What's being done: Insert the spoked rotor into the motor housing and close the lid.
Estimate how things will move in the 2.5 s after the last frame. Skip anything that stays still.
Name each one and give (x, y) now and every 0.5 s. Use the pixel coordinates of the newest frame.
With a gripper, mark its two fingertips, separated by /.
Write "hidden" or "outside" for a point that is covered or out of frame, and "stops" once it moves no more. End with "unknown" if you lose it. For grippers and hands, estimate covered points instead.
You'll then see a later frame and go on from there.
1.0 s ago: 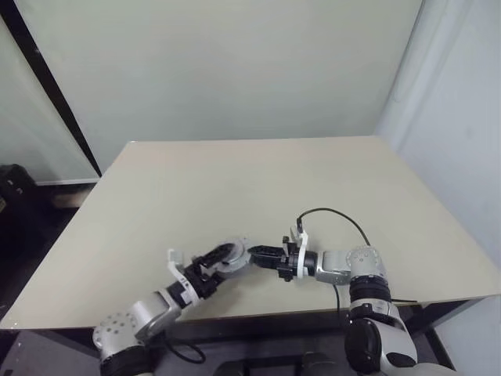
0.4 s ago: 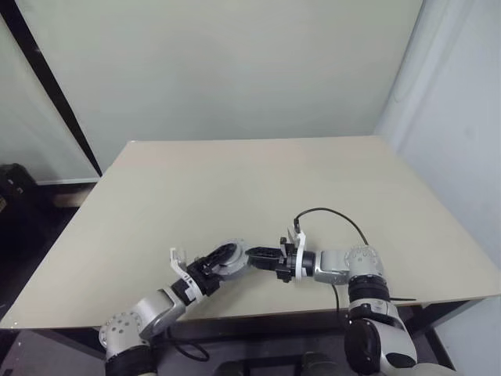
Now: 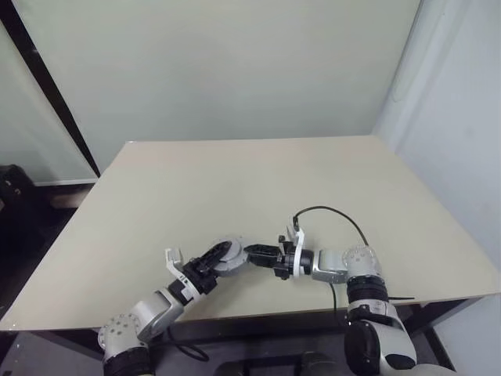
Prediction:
gray round motor housing: (229, 256) (231, 255) (190, 236) (172, 236) (171, 240) (168, 243)
left gripper: (231, 242)/(229, 261) (231, 244)/(229, 262) (195, 226)/(191, 243) (179, 227)/(173, 243) (184, 226)/(156, 240) (149, 226)/(120, 237)
right gripper: (243, 249)/(247, 258) (243, 231)/(250, 246) (244, 245)/(260, 235) (245, 257)/(261, 233) (245, 261)/(261, 236) (245, 262)/(262, 237)

